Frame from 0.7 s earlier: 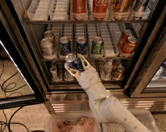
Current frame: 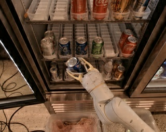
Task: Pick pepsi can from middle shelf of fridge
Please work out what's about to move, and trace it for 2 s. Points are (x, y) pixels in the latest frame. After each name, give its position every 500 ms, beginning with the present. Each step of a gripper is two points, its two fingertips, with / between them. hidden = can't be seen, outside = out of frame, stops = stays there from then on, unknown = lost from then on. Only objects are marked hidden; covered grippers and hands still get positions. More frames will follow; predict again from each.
blue Pepsi can: (75, 66) (73, 69) (66, 77) (57, 95) (57, 100)
robot gripper: (67, 70)/(79, 58) (64, 73)/(77, 61) (57, 83)/(71, 69) (47, 100)/(62, 84) (47, 106)/(61, 89)

